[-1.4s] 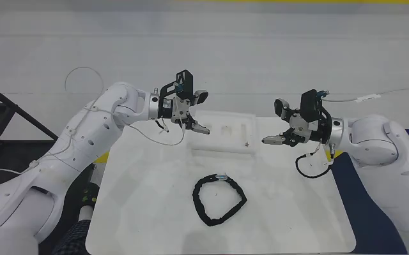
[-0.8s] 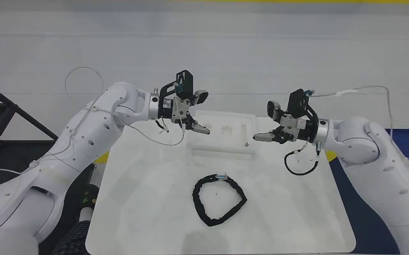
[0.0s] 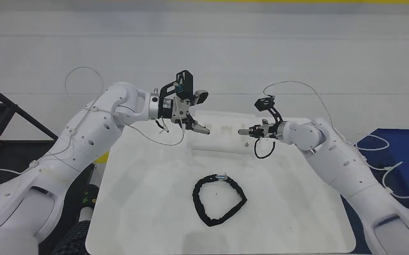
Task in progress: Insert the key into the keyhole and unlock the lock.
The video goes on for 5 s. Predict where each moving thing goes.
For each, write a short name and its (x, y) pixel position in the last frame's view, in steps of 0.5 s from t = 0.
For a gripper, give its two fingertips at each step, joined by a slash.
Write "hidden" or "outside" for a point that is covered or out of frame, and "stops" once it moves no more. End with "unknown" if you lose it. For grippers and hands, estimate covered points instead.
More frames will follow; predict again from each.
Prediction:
small silver key: (247, 145) (247, 145) (247, 145) (247, 145) (246, 146) (246, 143) (247, 140) (245, 138) (236, 138) (240, 144) (243, 151)
white foam block: (222, 134) (222, 134) (222, 134) (222, 134) (222, 134) (219, 143) (221, 142) stops
right gripper: (239, 131)/(243, 133) (240, 137)/(245, 137) (240, 142)/(247, 140) (242, 145)/(247, 143) (244, 146)/(247, 144) (245, 142)/(247, 140) (245, 137)/(248, 137) (243, 136)/(246, 137) (235, 135)/(236, 138) (239, 141)/(240, 144) (244, 147)/(244, 151)

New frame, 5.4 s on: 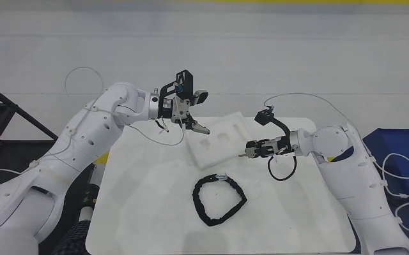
small silver key: (245, 155) (252, 160) (258, 164) stops
left gripper: (207, 93)/(210, 133) (207, 93)/(210, 133) (208, 98)/(210, 137) (212, 120)/(211, 157) (214, 135)/(210, 170) (215, 149)/(209, 182) (217, 161)/(209, 193) (223, 164)/(215, 193) (226, 170)/(220, 188) (226, 174)/(224, 181) (231, 171)/(230, 175)
right gripper: (246, 151)/(246, 155) (253, 156)/(253, 160) (259, 160)/(259, 164) stops

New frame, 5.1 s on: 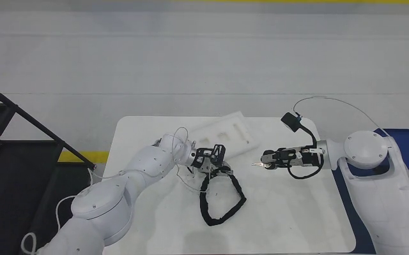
small silver key: (259, 164) (265, 166) (271, 168) (272, 168) (270, 166) (270, 163) (273, 161) (270, 163) stops
black chain lock: (222, 196) (230, 187) (238, 177) (241, 174) (240, 175) (249, 177) stops
left gripper: (233, 170)/(231, 174) (240, 165)/(238, 171) (247, 161)/(245, 167) (251, 158)/(248, 165) (252, 156)/(249, 163) (259, 157)/(258, 164) (260, 156)/(258, 163) (261, 157)/(259, 164) stops
right gripper: (261, 159)/(261, 164) (267, 162)/(267, 167) (273, 164)/(273, 169) (274, 164)/(274, 169) (272, 163)/(273, 168) (272, 159)/(272, 164) (274, 158)/(275, 163) (271, 159)/(272, 164) stops

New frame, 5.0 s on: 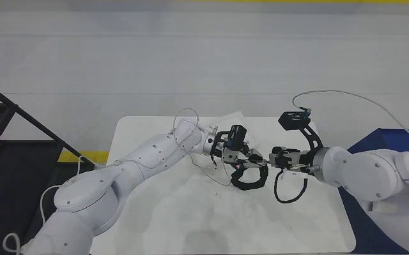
small silver key: (268, 162) (270, 160) (265, 154) (261, 152) (263, 152) (266, 152) (267, 154) (268, 155) (268, 161) (269, 165) (268, 169)
black chain lock: (250, 175) (251, 176) (245, 174) (243, 174) (243, 174) (245, 173) (246, 173) (246, 175) (245, 180) (245, 184) (245, 185)
left gripper: (263, 158)/(261, 166) (263, 157)/(261, 165) (256, 152)/(254, 161) (252, 151)/(251, 160) (253, 150)/(251, 160) (257, 149)/(255, 157) (259, 150)/(257, 159) (259, 153)/(257, 162) (259, 159)/(257, 168) (260, 163)/(257, 173) (259, 165)/(257, 175)
right gripper: (270, 157)/(270, 163) (258, 149)/(272, 162) (261, 173)/(279, 141) (257, 174)/(274, 147) (261, 180)/(277, 146) (260, 188)/(274, 144) (260, 189)/(272, 144) (265, 184)/(274, 141) (268, 179)/(271, 152) (269, 172)/(269, 161) (267, 169)/(267, 165)

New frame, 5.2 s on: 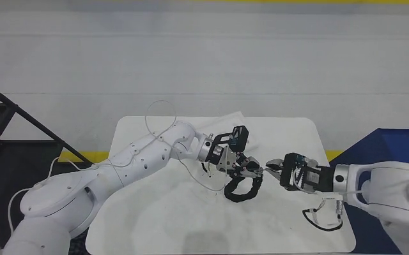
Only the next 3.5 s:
small silver key: (267, 170) (261, 169) (249, 168) (244, 167) stops
black chain lock: (244, 185) (244, 189) (239, 190) stops
left gripper: (259, 166)/(257, 175) (253, 164)/(250, 173) (241, 165)/(238, 172) (241, 156)/(240, 176) (243, 122)/(241, 157) (237, 82)/(234, 125) (231, 73)/(228, 119) (231, 73)/(228, 119)
right gripper: (265, 170)/(267, 165) (265, 169)/(267, 163) (269, 176)/(280, 152) (271, 178)/(288, 143) (277, 161)/(291, 125) (285, 138)/(298, 102) (289, 131)/(304, 95) (289, 131)/(304, 95)

